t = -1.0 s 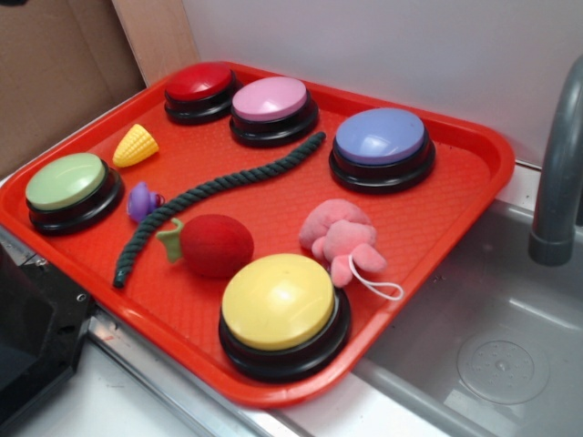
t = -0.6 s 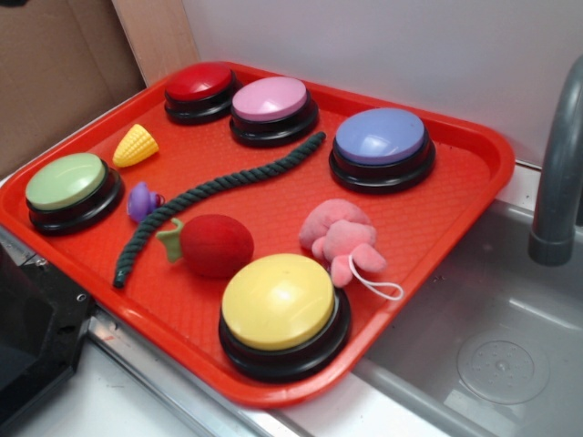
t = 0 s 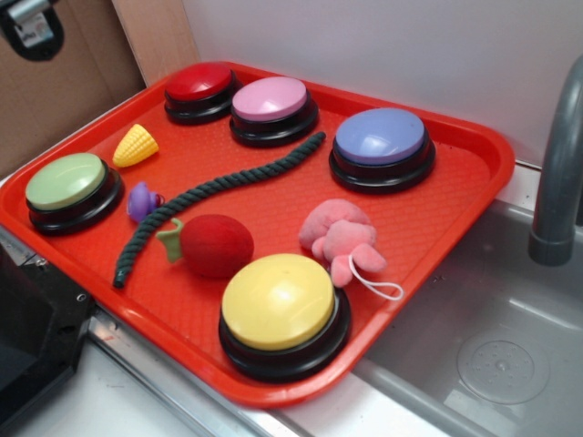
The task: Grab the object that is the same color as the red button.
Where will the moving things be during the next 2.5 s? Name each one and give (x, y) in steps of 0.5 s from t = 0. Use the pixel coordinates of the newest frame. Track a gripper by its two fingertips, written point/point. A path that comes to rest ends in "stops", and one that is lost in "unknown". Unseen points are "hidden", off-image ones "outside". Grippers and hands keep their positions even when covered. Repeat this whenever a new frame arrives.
red plush strawberry: (210, 245) (210, 245) (210, 245) (210, 256) (216, 253) (211, 210)
robot's right gripper: (34, 22)/(58, 45) (145, 83)/(137, 127) (233, 151)/(196, 208) (263, 221)/(210, 270) (265, 240)/(217, 279) (242, 214)/(212, 242)

